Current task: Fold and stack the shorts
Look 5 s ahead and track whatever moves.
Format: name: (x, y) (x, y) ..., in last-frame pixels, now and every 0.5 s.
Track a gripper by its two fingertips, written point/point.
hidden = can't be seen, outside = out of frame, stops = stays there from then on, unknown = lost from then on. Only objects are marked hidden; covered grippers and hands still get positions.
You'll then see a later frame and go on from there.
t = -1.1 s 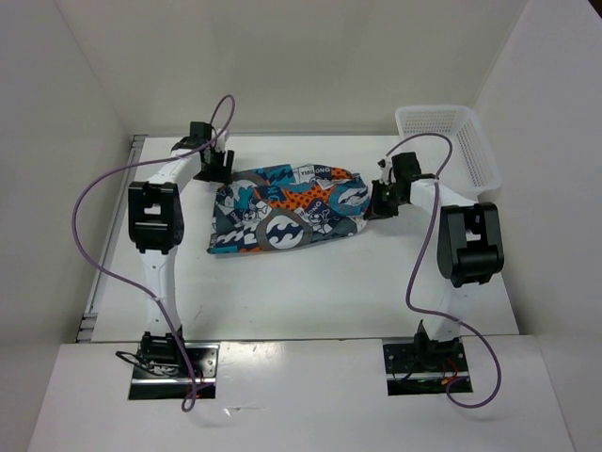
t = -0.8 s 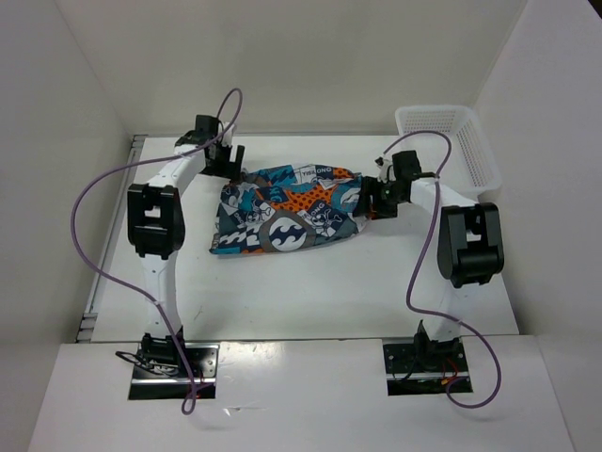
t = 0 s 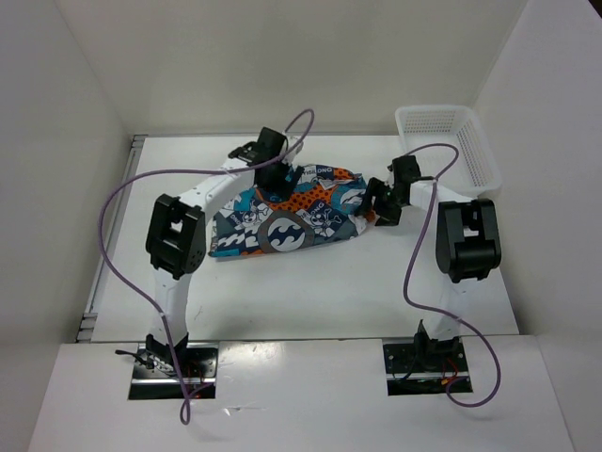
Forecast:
colorful patterned shorts: (285, 209) (285, 209) (304, 203) (309, 200) (293, 203) (288, 208) stops
robot's left gripper: (263, 183)/(287, 196) (262, 205)/(285, 218) (241, 183)/(266, 193) (247, 207)/(270, 215) (256, 210)/(260, 211) (242, 208)/(259, 210) (198, 189)/(223, 190) (237, 195)/(256, 197) (252, 193)/(255, 193) (247, 188)/(259, 189) (237, 174)/(260, 178)
robot's right gripper: (357, 215)/(375, 223) (364, 218)/(364, 218) (379, 192)/(379, 192) (358, 167)/(358, 167) (282, 206)/(282, 206) (262, 214)/(265, 204) (250, 216)/(258, 195) (285, 240)/(287, 233) (292, 243)/(292, 243) (287, 261)/(290, 240) (280, 211)/(293, 194)

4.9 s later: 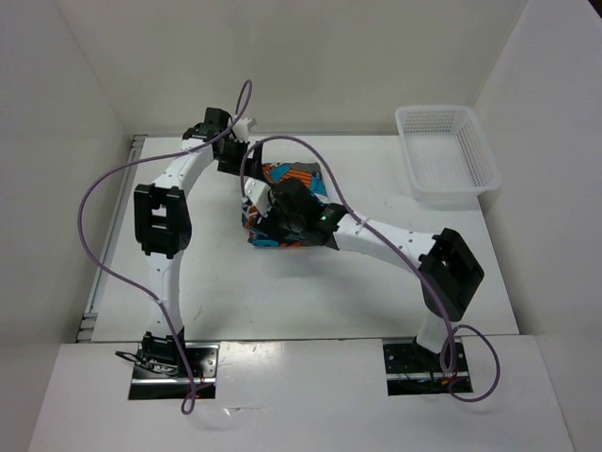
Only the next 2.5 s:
robot's left gripper: (241, 174)/(263, 178) (251, 205)/(273, 212) (246, 224)/(269, 232) (248, 195)/(272, 205) (123, 186)/(155, 181) (127, 206)/(160, 200)
robot's right gripper: (267, 228)/(277, 207) (315, 220)/(320, 213) (319, 235)/(322, 231) (347, 173)/(369, 159) (440, 178)/(474, 172) (434, 215)/(469, 212)

